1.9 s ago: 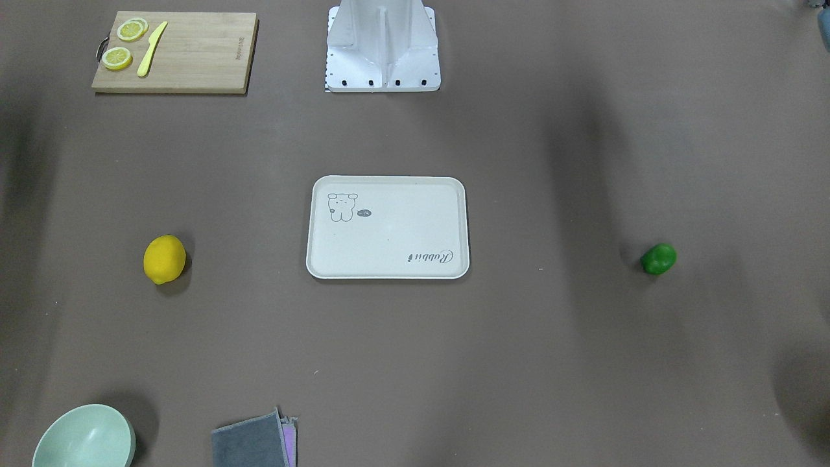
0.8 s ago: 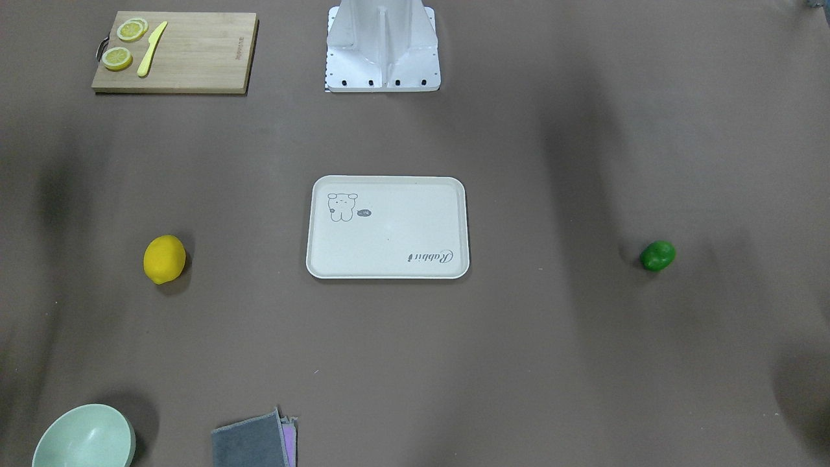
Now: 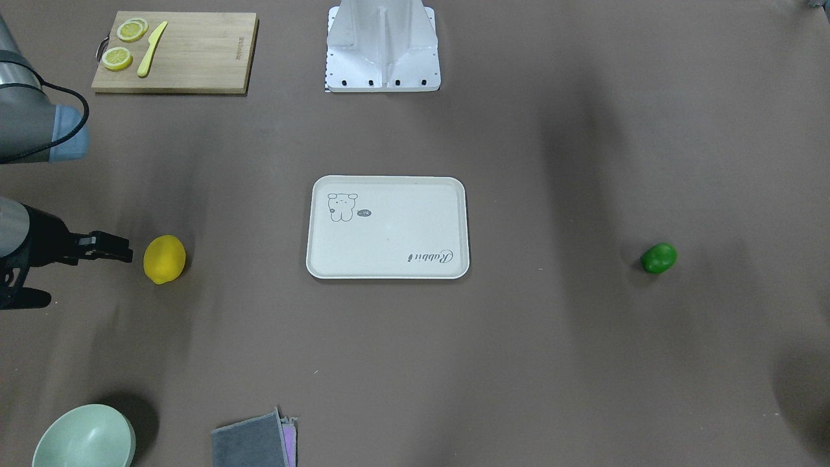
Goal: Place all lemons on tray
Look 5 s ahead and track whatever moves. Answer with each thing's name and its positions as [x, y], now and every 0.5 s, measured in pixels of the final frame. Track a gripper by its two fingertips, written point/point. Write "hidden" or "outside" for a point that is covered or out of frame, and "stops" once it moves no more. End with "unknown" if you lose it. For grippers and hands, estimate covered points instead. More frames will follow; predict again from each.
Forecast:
yellow lemon: [165, 259] [165, 259] [165, 259] [167, 259] [184, 264] [219, 256] [267, 241] [315, 225] [336, 220] stops
robot's left gripper: outside outside outside outside outside outside outside outside outside outside outside/[787, 237]
robot's right gripper: [128, 257]/[77, 260] [165, 260]/[117, 263] [188, 254]/[142, 257] [188, 251]/[150, 255] [188, 254]/[156, 258] [250, 250]/[218, 256] [318, 219]/[288, 226] [342, 206]/[313, 213] [348, 211]/[315, 221] [344, 221]/[300, 233] [323, 237]/[277, 249]

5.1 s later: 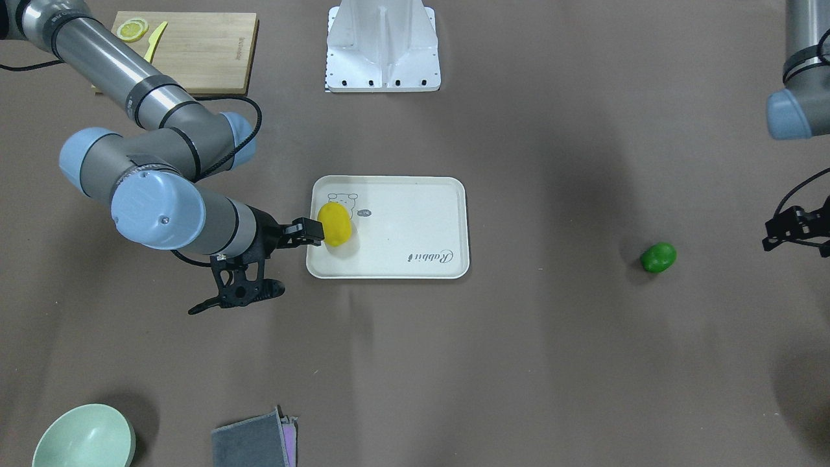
green lime: [659, 258] [659, 258] [659, 258] [659, 258] [653, 255] [646, 251] [641, 251] [642, 253] [639, 251] [632, 245] [569, 237]
robot's left gripper: [823, 251]/[770, 245] [738, 265]/[687, 253] [698, 258]/[651, 243] [672, 254]/[630, 234] [672, 255]/[631, 233] [678, 258]/[638, 236] [675, 262]/[634, 239] [673, 262]/[633, 240] [659, 254]/[637, 243] [659, 245]/[636, 235] [567, 229]/[543, 221]
robot's right gripper: [316, 240]/[270, 252] [269, 248]/[221, 258] [213, 258]/[164, 269] [140, 276]/[89, 281] [83, 284]/[32, 284] [60, 287]/[14, 285] [23, 291]/outside outside outside outside outside

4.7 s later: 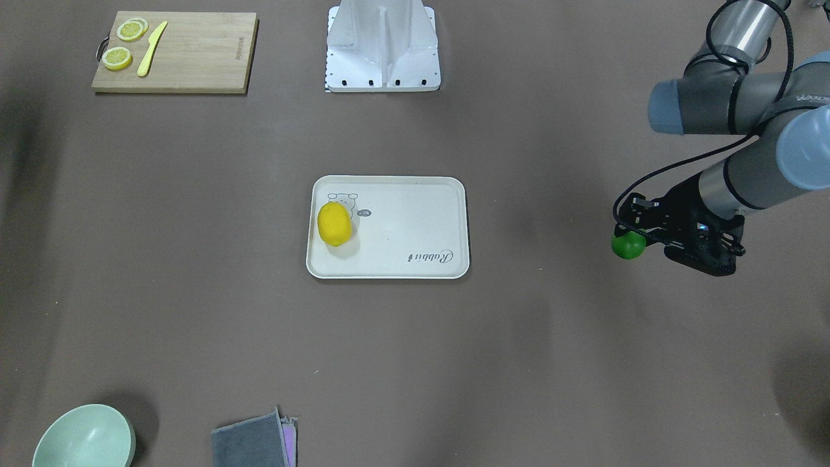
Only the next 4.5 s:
green lime: [629, 243] [536, 234] [448, 226] [427, 230] [428, 231] [430, 232] [433, 233] stops
robot's left gripper: [639, 241]/[615, 232] [521, 221]/[498, 214] [460, 224]/[437, 218] [465, 227]/[426, 216] [530, 256]/[484, 249] [720, 291]/[667, 287] outside/[783, 260] outside outside outside

